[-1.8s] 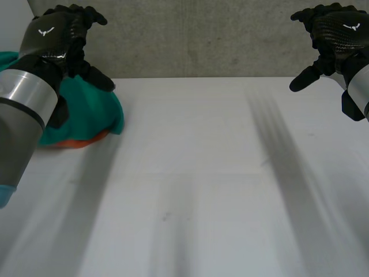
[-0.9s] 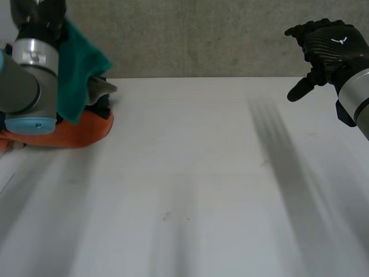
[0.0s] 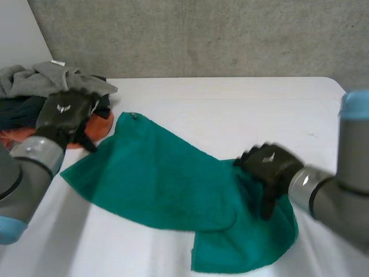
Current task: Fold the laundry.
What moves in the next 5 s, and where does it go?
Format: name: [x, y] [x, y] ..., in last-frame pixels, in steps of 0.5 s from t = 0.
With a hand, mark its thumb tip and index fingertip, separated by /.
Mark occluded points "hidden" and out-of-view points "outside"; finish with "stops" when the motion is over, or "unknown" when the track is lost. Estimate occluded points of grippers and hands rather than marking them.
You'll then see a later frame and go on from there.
green towel: [187, 195] [173, 169] [204, 152] [218, 162] [215, 164] [208, 141] [208, 153] [210, 55] [193, 141] [199, 147] [218, 177]
left robot hand: [94, 149]/[98, 97] [115, 190]/[128, 139] [116, 181]/[123, 155] [125, 159]/[131, 138] [129, 150]/[136, 127] [123, 134]/[129, 110] [97, 133]/[107, 115] [108, 42]/[114, 20] [118, 171]/[125, 149] [87, 177]/[97, 155] [108, 169]/[116, 152]
right robot hand: [266, 217]/[235, 163] [240, 169]/[222, 137] [253, 117]/[241, 92] [270, 132]/[252, 93] [262, 179]/[254, 134] [278, 121]/[273, 103] [336, 104]/[320, 87] [334, 18]/[329, 1] [302, 165]/[292, 156] [329, 172]/[319, 162] [349, 179]/[340, 173]

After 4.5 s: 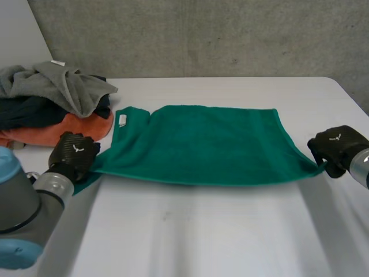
green towel: [199, 147] [218, 177] [221, 179] [220, 174] [219, 164] [219, 162] [256, 168] [236, 171] [209, 173] [210, 175] [197, 177]
left robot hand: [87, 177]/[97, 155] [108, 169]/[116, 152] [113, 158]/[121, 142] [114, 147]/[123, 131] [125, 135]/[138, 108] [125, 142]/[142, 98] [121, 142]/[139, 92] [135, 147]/[155, 93] [152, 153]/[174, 96] [161, 154]/[181, 95] [167, 166]/[179, 108]
right robot hand: [329, 172]/[319, 162] [349, 179]/[340, 173] [344, 174]/[335, 164] [334, 167]/[324, 150] [311, 150]/[305, 114] [308, 193]/[294, 149] outside outside [241, 178]/[216, 133] [253, 158]/[237, 121] [230, 169]/[213, 118]

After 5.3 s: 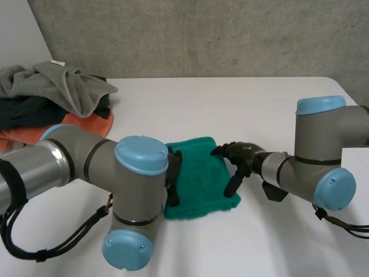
green towel: [197, 178] [197, 178] [197, 175] [306, 119] [337, 121] [349, 121] stops
gray towel: [56, 87] [56, 87] [56, 87] [56, 87] [56, 87] [56, 87] [63, 85] [199, 179] [200, 191] [194, 185] [196, 174]
dark green shorts: [53, 107] [53, 107] [53, 107] [53, 107] [53, 107] [53, 107] [56, 103] [70, 113] stops
left robot hand: [174, 203]/[179, 154] [179, 155]/[204, 96] [195, 168]/[237, 107] [198, 166]/[244, 99] [184, 136]/[216, 68] [77, 81]/[77, 27] [55, 84]/[58, 62] [180, 158]/[187, 123] [154, 198]/[165, 148] [144, 230]/[154, 178] [150, 237]/[160, 193]
right robot hand: [228, 194]/[212, 153] [253, 183]/[239, 134] [220, 195]/[212, 168] [325, 125]/[321, 107] outside [308, 87]/[298, 30] [271, 168]/[244, 112] [291, 155]/[276, 100] [263, 197]/[242, 145] [237, 197]/[218, 159] [229, 169]/[218, 149]

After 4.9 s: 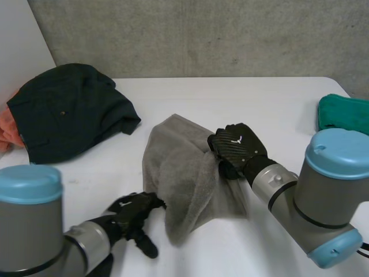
gray towel: [193, 176] [207, 166] [221, 159] [228, 163] [235, 166] [229, 168] [214, 168] [202, 169] [202, 172] [204, 172] [206, 171]
left robot hand: [154, 255]/[164, 206] [134, 167]/[142, 140] [122, 105]/[127, 94] [143, 150]/[147, 124] [165, 194]/[167, 155] [171, 207]/[174, 163] [168, 197]/[172, 157] [157, 193]/[163, 159] [128, 207]/[136, 187] [142, 203]/[149, 177] [142, 184]/[148, 165]
right robot hand: [224, 172]/[214, 152] [246, 155]/[234, 136] [265, 138]/[252, 120] [271, 120]/[260, 105] [277, 101]/[268, 91] [279, 111]/[271, 102] [278, 140]/[271, 131] [279, 165]/[272, 156] [284, 173]/[276, 163] [283, 179]/[275, 168] [283, 179]/[275, 169]

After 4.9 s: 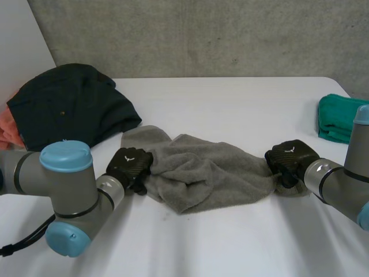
gray towel: [205, 171] [210, 171] [231, 149] [225, 68] [228, 123] [232, 127] [236, 132] [239, 133] [237, 132] [234, 132] [231, 132]
left robot hand: [144, 192]/[149, 171] [135, 153]/[142, 137] [104, 117]/[112, 99] outside [135, 128]/[134, 110] [134, 128]/[134, 112] [130, 131]/[132, 114] [127, 121]/[132, 102] [124, 116]/[130, 98] [120, 122]/[125, 106] [115, 128]/[119, 113]
right robot hand: [282, 181]/[274, 171] [289, 168]/[280, 159] [359, 115]/[347, 103] outside [305, 142]/[296, 127] [311, 168]/[299, 143] [321, 165]/[310, 137] [314, 170]/[303, 143] [318, 170]/[308, 146] [339, 155]/[331, 136] [360, 140]/[353, 127]

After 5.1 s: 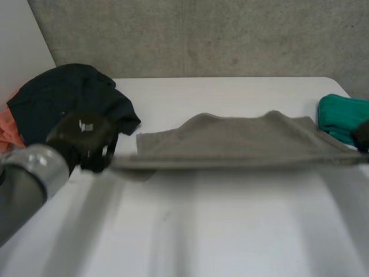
gray towel: [236, 145] [234, 144] [223, 50] [226, 140] [226, 163] [224, 154] [224, 154] [223, 158] [222, 163] stops
left robot hand: [103, 168]/[110, 156] [111, 139]/[120, 122] [94, 46]/[98, 28] [105, 154]/[112, 138] [120, 151]/[129, 130] [127, 132]/[140, 93] [122, 139]/[137, 90] [134, 142]/[150, 90] [145, 144]/[164, 89] [155, 146]/[174, 90] [161, 148]/[180, 91]
right robot hand: [368, 160]/[360, 148] [358, 130]/[347, 118] [358, 35]/[351, 25] [355, 137]/[341, 124] [329, 142]/[316, 124] [317, 128]/[307, 101] [324, 169]/[307, 135] [292, 172]/[270, 135] [260, 175]/[233, 134] [232, 188]/[205, 148] [215, 197]/[187, 159]

